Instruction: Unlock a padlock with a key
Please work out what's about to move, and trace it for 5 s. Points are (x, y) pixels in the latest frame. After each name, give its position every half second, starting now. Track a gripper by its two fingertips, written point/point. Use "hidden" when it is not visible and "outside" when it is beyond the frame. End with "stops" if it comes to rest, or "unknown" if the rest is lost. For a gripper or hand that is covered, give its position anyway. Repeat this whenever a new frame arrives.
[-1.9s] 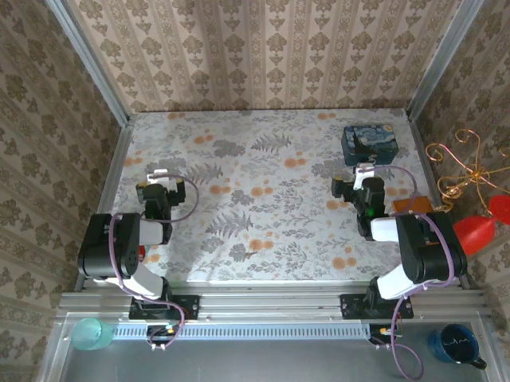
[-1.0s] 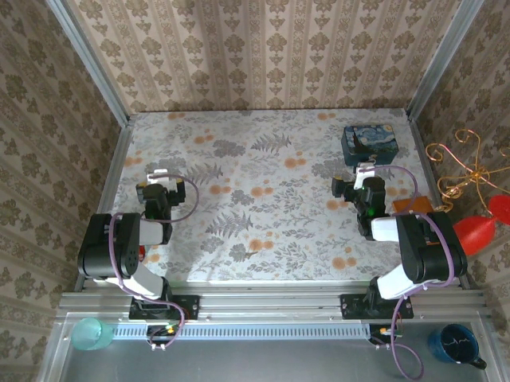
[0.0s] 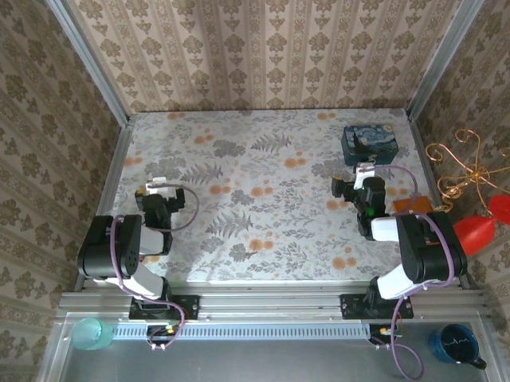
robot's left gripper: (146, 188)/(174, 184) (142, 165)/(174, 160) (130, 196)/(155, 179) (168, 213)/(190, 201) (182, 220)/(206, 216) (178, 216)/(202, 213) (176, 219)/(200, 217) (175, 220)/(199, 217) (174, 220)/(198, 217) (184, 217)/(207, 218) (213, 208)/(234, 221)
robot's right gripper: (340, 178)/(367, 177) (334, 177)/(361, 172) (309, 155)/(337, 149) (283, 191)/(309, 188) (261, 233)/(286, 227) (243, 251)/(260, 246) (243, 254)/(252, 251) (244, 256)/(250, 254) (248, 255)/(249, 255) (260, 228)/(261, 228) (258, 196)/(259, 196)

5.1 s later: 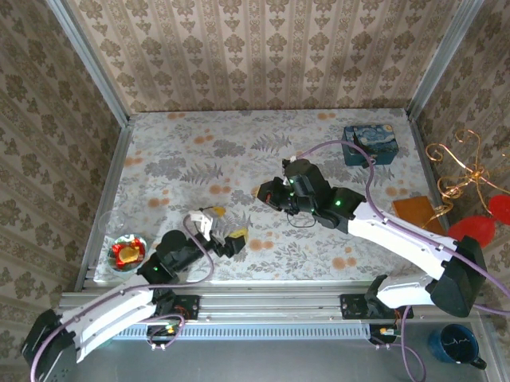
small metal key: hidden (245, 204) (244, 204) (245, 205) (247, 208) (257, 206) (268, 213) (269, 226) (265, 227) (266, 225) (268, 219)
robot's left gripper: (225, 209)/(245, 226) (239, 200)/(255, 217) (243, 199)/(252, 210) (247, 204)/(250, 209) (248, 207)/(248, 207) (254, 200)/(254, 200) (273, 219)/(273, 220) (270, 228)/(270, 228) (268, 227)/(268, 227) (268, 230)/(268, 230) (267, 231)/(267, 232)
robot's right gripper: (258, 194)/(258, 194) (251, 198)/(251, 198) (247, 200)/(248, 200) (248, 202)/(248, 202) (249, 204)/(250, 204) (276, 193)/(282, 192) (277, 218)/(281, 211) (271, 225)/(273, 221) (270, 230)/(272, 225) (270, 230)/(271, 226) (270, 230)/(271, 230)

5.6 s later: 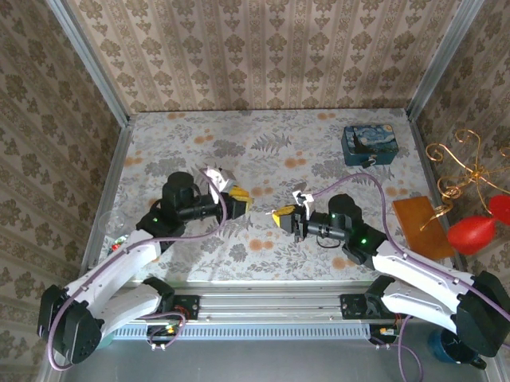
small metal key: (271, 213) (271, 204) (271, 197) (269, 197) (268, 199) (268, 198) (267, 198) (264, 200) hidden hidden (240, 219)
robot's left gripper: (249, 193)/(252, 199) (259, 191)/(261, 198) (265, 197)/(265, 204) (262, 195)/(264, 203) (263, 195)/(264, 201) (266, 200)/(267, 204) (265, 201)/(265, 202) (256, 198)/(256, 198) (243, 208)/(243, 208) (236, 221)/(236, 221) (236, 217)/(237, 218)
robot's right gripper: (274, 215)/(274, 214) (276, 200)/(276, 200) (273, 199)/(274, 199) (272, 201)/(272, 201) (271, 202)/(271, 201) (269, 201)/(270, 201) (269, 202)/(270, 201) (276, 199)/(288, 189) (286, 179)/(311, 172) (307, 161)/(337, 158) (322, 160)/(350, 162)

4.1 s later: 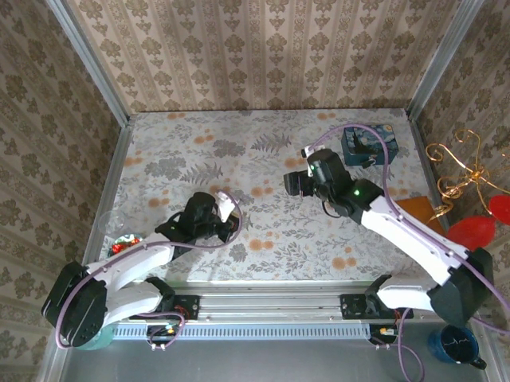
small metal key: hidden hidden (240, 219) (239, 219) (238, 219) (235, 217) (230, 214) (229, 214) (240, 219) (268, 227) (270, 233)
blue Starry Night tin box: (370, 145) (370, 145) (370, 145) (370, 145) (370, 145) (357, 149) (315, 168) (277, 187) (271, 189) stops
small padlock: (369, 162) hidden hidden hidden hidden (359, 167) (320, 186) (283, 207) (280, 212) stops
robot's left gripper: (241, 217)/(241, 217) (236, 220)/(236, 220) (236, 217)/(237, 217) (236, 218)/(236, 218) (236, 219)/(236, 219) (230, 215)/(230, 215) (227, 214)/(227, 214) (225, 214)/(225, 214) (237, 222)/(237, 222) (268, 226)/(268, 226) (267, 233)/(267, 233)
robot's right gripper: (291, 177)/(317, 171) (311, 158)/(341, 157) (325, 157)/(352, 159) (336, 144)/(363, 149) (340, 137)/(366, 139) (330, 146)/(353, 146) (286, 167)/(308, 164) (245, 197)/(264, 191) (259, 213)/(275, 204) (274, 248)/(282, 226) (273, 238)/(275, 229)

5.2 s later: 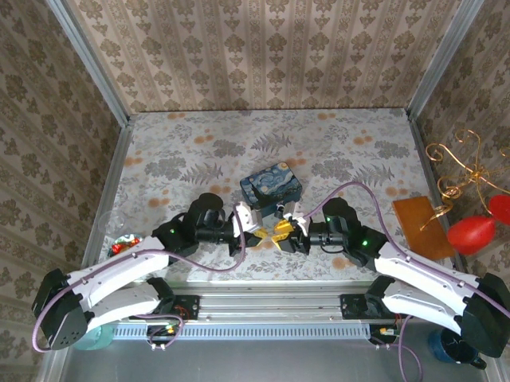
small metal key: (269, 236) (269, 236) (283, 225) (298, 215) (310, 207) (305, 216) (294, 214) (287, 209) hidden hidden hidden
robot's left gripper: (267, 234)/(267, 234) (267, 234)/(267, 235) (261, 226)/(264, 233) (238, 195)/(248, 200) (265, 216)/(274, 219) (273, 208)/(283, 208) (279, 204)/(286, 200) (283, 204)/(288, 201) (286, 201)/(286, 201) (270, 192)/(270, 192) (262, 176)/(262, 175)
robot's right gripper: (272, 239)/(274, 230) (272, 236)/(273, 232) (273, 233)/(274, 233) (299, 208)/(299, 207) (313, 209)/(314, 208) (310, 219)/(311, 218) (297, 216)/(298, 215) (289, 212)/(290, 212) (287, 212)/(288, 212) (280, 208)/(294, 199) (273, 193)/(282, 197)

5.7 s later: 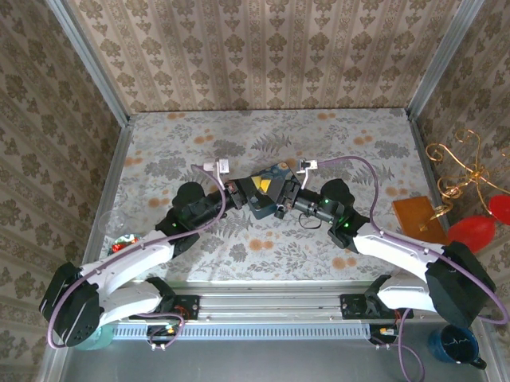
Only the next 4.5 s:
small metal key: (260, 181) (260, 182) (260, 183) (261, 184) (274, 188) (299, 190) (311, 193) (309, 201) (305, 208) (304, 208)
blue Starry Night tin box: (271, 189) (271, 189) (271, 189) (271, 189) (271, 189) (271, 189) (271, 188) (271, 183) (272, 177) (272, 177)
robot's left gripper: (260, 178)/(260, 178) (261, 177)/(261, 177) (260, 175)/(260, 175) (263, 177)/(263, 177) (252, 179)/(260, 179) (268, 215)/(283, 216) (267, 216)/(282, 217) (266, 199)/(281, 199) (261, 203)/(275, 203) (269, 195)/(280, 196)
robot's right gripper: (261, 184)/(265, 185) (262, 184)/(265, 184) (261, 187)/(264, 187) (262, 187)/(263, 187) (278, 188)/(278, 188) (310, 195)/(311, 195) (316, 197)/(316, 197) (313, 205)/(313, 204) (308, 210)/(308, 210) (307, 212)/(307, 212)

